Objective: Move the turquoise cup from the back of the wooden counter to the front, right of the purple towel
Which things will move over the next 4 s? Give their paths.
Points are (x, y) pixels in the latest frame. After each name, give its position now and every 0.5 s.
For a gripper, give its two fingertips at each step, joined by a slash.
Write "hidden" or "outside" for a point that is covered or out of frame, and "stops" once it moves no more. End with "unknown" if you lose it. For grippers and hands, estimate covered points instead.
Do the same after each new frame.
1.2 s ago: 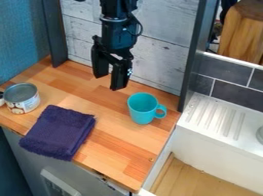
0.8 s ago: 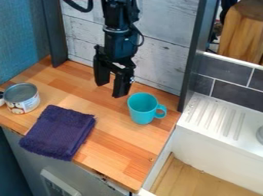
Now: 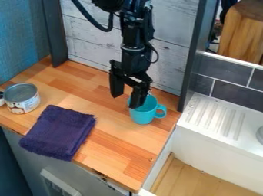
turquoise cup: (144, 108) (143, 109) (143, 110) (143, 112) (135, 121) (120, 139) (122, 149) (128, 147) (127, 147)
black robot gripper: (118, 96)/(135, 108) (122, 101)/(140, 111) (127, 107)/(141, 113) (129, 109)/(135, 112) (122, 116)/(126, 118) (107, 134)/(110, 136) (111, 143)/(114, 145) (112, 132)/(120, 141) (97, 114)/(112, 131)

